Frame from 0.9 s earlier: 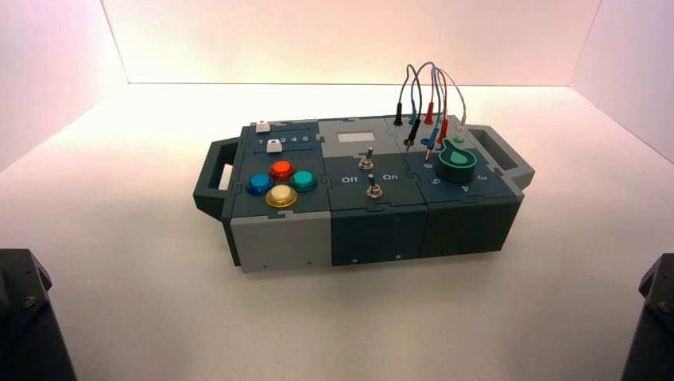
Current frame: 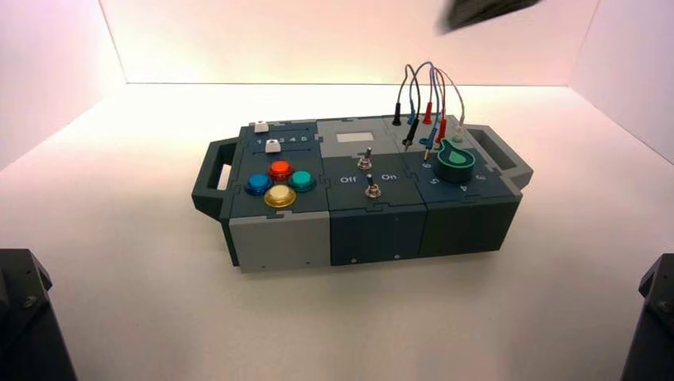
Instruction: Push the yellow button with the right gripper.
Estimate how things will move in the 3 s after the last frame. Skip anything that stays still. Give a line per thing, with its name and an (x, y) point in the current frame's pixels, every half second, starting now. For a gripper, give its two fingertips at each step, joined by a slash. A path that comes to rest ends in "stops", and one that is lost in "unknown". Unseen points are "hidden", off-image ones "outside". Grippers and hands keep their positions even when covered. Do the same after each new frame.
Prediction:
robot's right gripper: (461, 19)/(462, 19) (316, 123)/(316, 123) (278, 170)/(278, 170) (274, 189)/(274, 189) (276, 202)/(276, 202) (272, 192)/(272, 192) (282, 184)/(282, 183)

